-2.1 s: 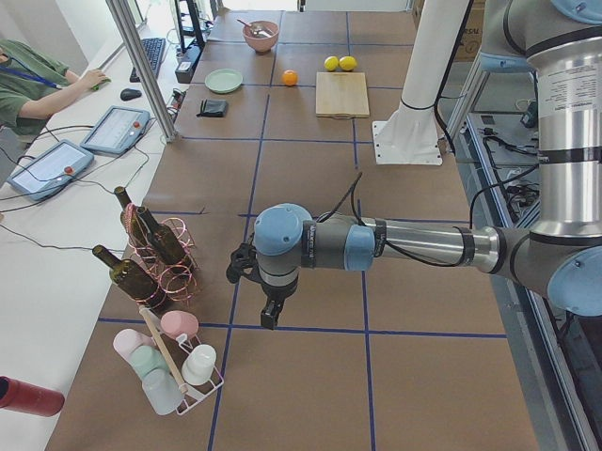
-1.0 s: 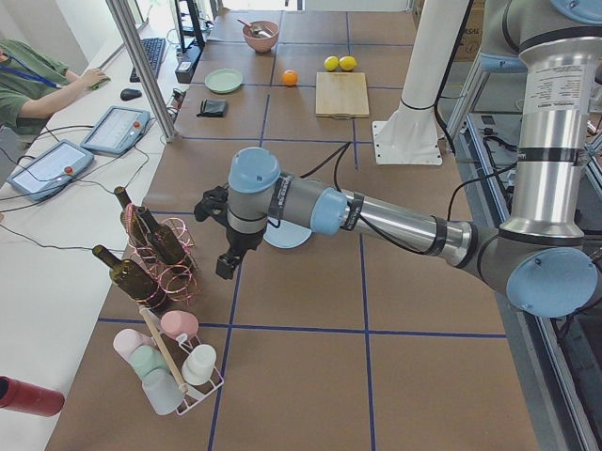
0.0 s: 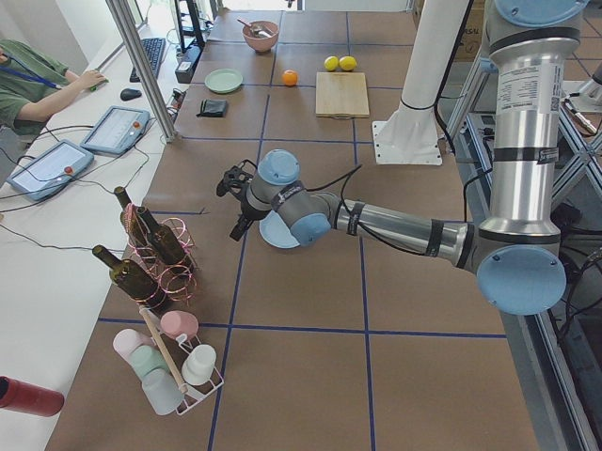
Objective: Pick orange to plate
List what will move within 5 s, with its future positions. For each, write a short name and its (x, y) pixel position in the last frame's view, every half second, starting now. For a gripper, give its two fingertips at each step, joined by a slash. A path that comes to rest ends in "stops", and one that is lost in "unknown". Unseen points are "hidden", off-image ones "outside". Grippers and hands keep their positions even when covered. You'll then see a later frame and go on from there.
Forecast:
light blue plate: (286, 225) (286, 225) (286, 225) (286, 225) (285, 217) (284, 209) (283, 192) (280, 142) (283, 137) (288, 138) (288, 138)
left gripper: (234, 240)/(235, 236) (250, 245)/(251, 240) (265, 250)/(267, 245) (281, 255)/(283, 249) (283, 246)/(284, 240) (285, 237)/(286, 231) (285, 218)/(286, 212) (282, 163)/(283, 158) (284, 155)/(284, 150) (288, 156)/(287, 149) (281, 156)/(282, 151)

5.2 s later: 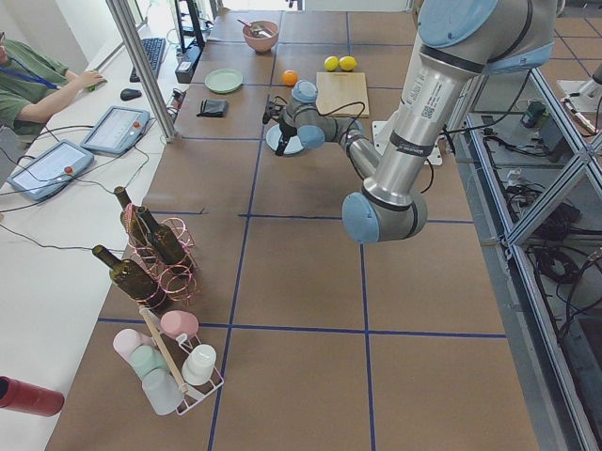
orange: (290, 78) (290, 78) (290, 78) (290, 78) (290, 78) (290, 78) (290, 78) (290, 78) (290, 79) (286, 86) (280, 99)
left gripper: (278, 156)/(279, 151) (251, 203)/(254, 198) (224, 251)/(228, 245) (225, 296)/(229, 291) (251, 340)/(255, 334) (258, 347)/(262, 341) stops
right gripper: outside outside (282, 26)/(282, 23) (283, 36)/(283, 31) (286, 53)/(286, 48) (287, 67)/(287, 61) (289, 78)/(289, 71) (292, 81)/(290, 74) (293, 84)/(290, 76) (288, 92)/(287, 84) (281, 107)/(282, 97)

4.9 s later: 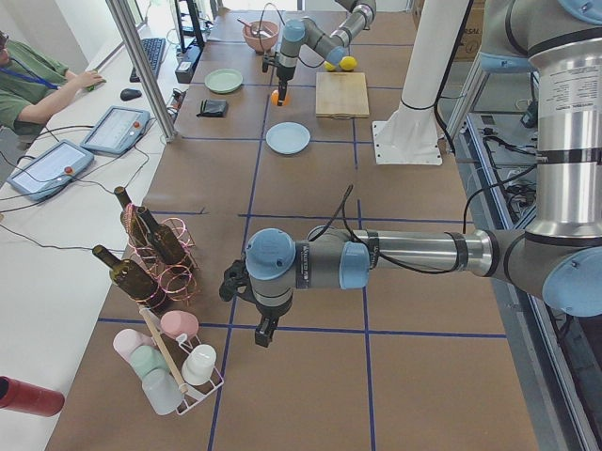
orange: (279, 98) (282, 111) (286, 124) (288, 134) stops
right gripper: (280, 105)/(281, 96) (283, 119)/(284, 109) (286, 132)/(287, 122) (285, 133)/(287, 123) (274, 95)/(275, 87) (262, 58)/(263, 51) outside outside outside outside outside

